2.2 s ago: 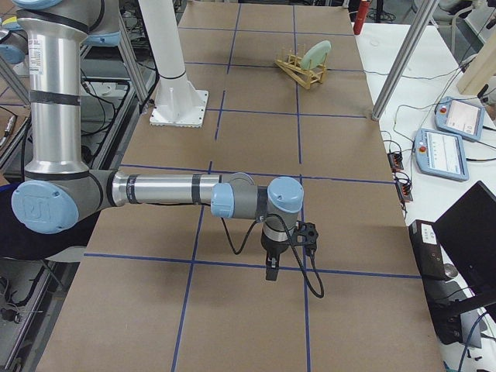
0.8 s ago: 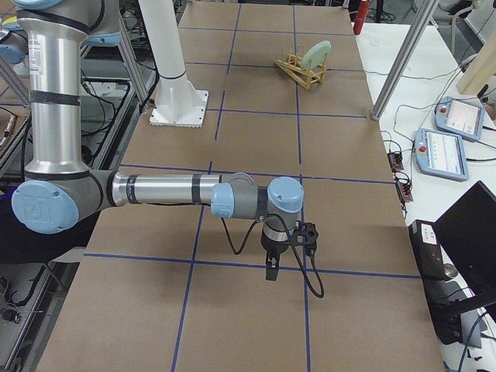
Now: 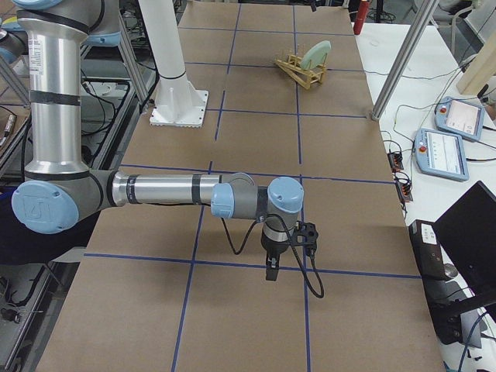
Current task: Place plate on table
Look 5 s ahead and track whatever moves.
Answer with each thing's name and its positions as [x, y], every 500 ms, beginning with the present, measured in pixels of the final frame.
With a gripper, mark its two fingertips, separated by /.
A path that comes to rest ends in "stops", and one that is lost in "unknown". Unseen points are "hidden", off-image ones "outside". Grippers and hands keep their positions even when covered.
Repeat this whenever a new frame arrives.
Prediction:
pale green plate: [315, 56] [315, 56] [315, 56] [315, 56] [315, 56] [314, 53] [313, 50] [308, 38] [302, 27] [297, 15] [283, 39]
robot's left gripper: [314, 15]/[318, 10] [316, 32]/[323, 25] [316, 46]/[323, 40] [319, 50]/[324, 46] [320, 50]/[323, 48] [321, 47]/[321, 47] [318, 41]/[318, 40] [320, 27]/[320, 27] [315, 7]/[316, 7] [302, 6]/[303, 6] [288, 38]/[288, 38]

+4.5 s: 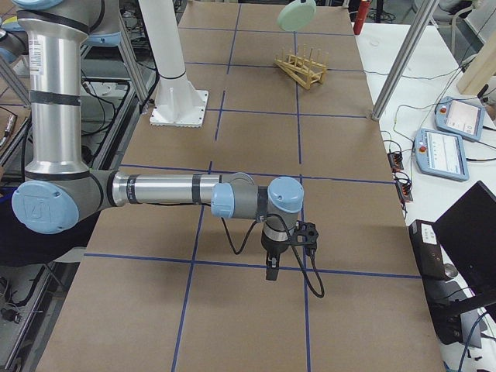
pale green plate: [297, 15] [283, 40] [269, 64] [267, 70] [265, 76] [263, 84] stops
robot's left gripper: [302, 7]/[302, 7] [287, 39]/[287, 39] [270, 69]/[270, 69] [263, 79]/[263, 80] [259, 87]/[259, 87] [260, 84]/[257, 90] [280, 55]/[275, 65] [303, 23]/[295, 31] [309, 10]/[300, 18] outside/[283, 3] outside/[273, 0]

